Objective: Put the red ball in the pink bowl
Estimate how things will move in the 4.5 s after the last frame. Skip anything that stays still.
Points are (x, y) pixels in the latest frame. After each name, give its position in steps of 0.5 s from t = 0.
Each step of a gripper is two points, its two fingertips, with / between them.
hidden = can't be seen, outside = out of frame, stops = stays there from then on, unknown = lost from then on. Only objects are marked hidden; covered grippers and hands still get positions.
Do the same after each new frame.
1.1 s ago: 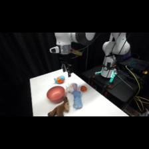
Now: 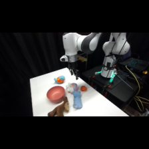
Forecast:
red ball: (84, 88) (84, 88) (84, 88) (84, 88) (84, 88) (83, 88) (81, 85) (73, 82) (67, 85) (61, 88)
gripper: (72, 75)/(77, 79) (81, 79)/(86, 84) (84, 83)/(89, 87) (83, 86)/(88, 90) (83, 88)/(88, 92) (84, 89)/(84, 90) (81, 86)/(81, 86) (74, 82)/(75, 83) (66, 86)/(67, 86) (62, 89)/(63, 90)

